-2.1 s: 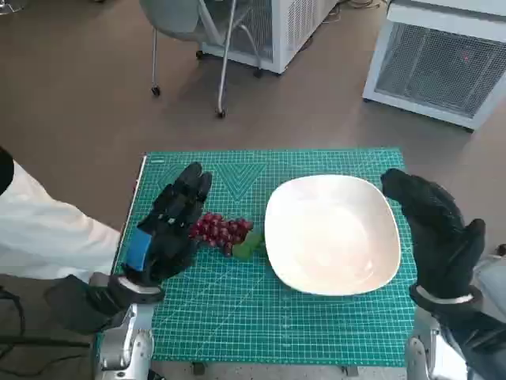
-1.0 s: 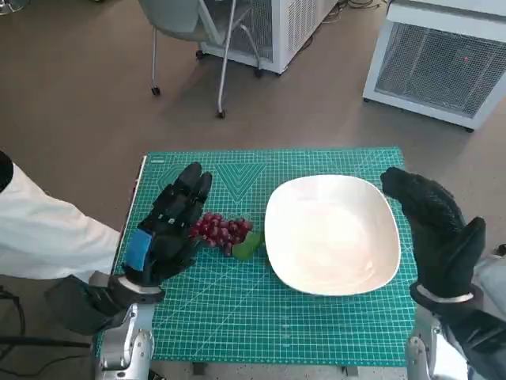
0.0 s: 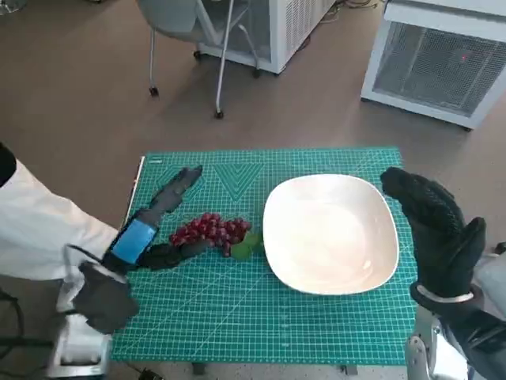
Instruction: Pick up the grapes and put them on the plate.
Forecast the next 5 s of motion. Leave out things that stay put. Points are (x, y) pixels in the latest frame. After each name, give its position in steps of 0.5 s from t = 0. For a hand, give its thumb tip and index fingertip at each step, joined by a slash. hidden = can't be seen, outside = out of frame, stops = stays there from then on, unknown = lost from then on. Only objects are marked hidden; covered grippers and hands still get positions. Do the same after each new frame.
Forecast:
bunch of red grapes with green leaf: (218, 234) (218, 234) (218, 234) (218, 234) (218, 234) (218, 233) (220, 227) (222, 228) (223, 227) (223, 221) (222, 212)
left black robot hand with blue tape: (209, 244)/(199, 169) (206, 255)/(213, 177) (207, 255)/(225, 187) (215, 251)/(232, 191) (221, 246)/(238, 198) (225, 244)/(241, 208) (227, 239)/(241, 207) (228, 239)/(241, 207) (228, 238)/(241, 205) (227, 231)/(242, 197) (227, 222)/(243, 187)

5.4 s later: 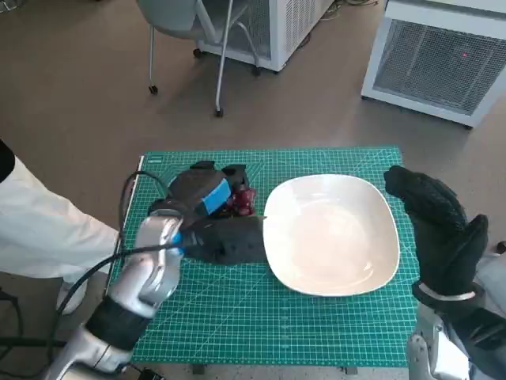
bunch of red grapes with green leaf: (222, 206) (221, 199) (250, 215) (316, 209) (341, 208) (336, 219) (331, 235) (327, 243) stops
left black robot hand with blue tape: (227, 215)/(244, 180) (225, 211)/(250, 169) (251, 227)/(278, 188) (319, 219)/(350, 177) (347, 221)/(379, 179) (345, 226)/(375, 188) (345, 231)/(369, 200) (343, 227)/(374, 186) (324, 212)/(351, 154) (282, 197)/(290, 136) (230, 201)/(229, 146)
right black-gloved robot hand: (482, 217)/(389, 173) (481, 216)/(388, 173) (482, 216)/(389, 173) (485, 216)/(391, 171) (500, 221)/(403, 173) (504, 226)/(409, 176) (504, 228)/(411, 176) (504, 227)/(409, 176) (504, 227)/(408, 176) (504, 227)/(407, 176) (503, 228)/(403, 177)

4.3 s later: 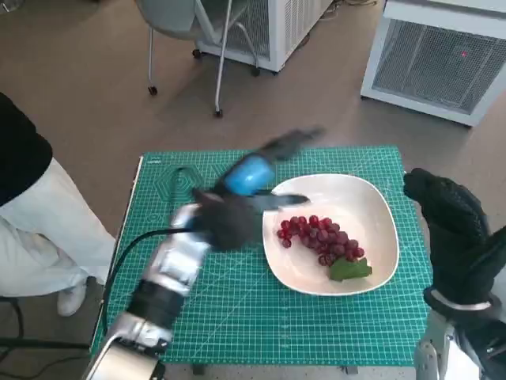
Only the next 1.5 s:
left black robot hand with blue tape: (307, 199)/(323, 131) (244, 194)/(241, 142) (209, 211)/(212, 152) (197, 222)/(206, 163)

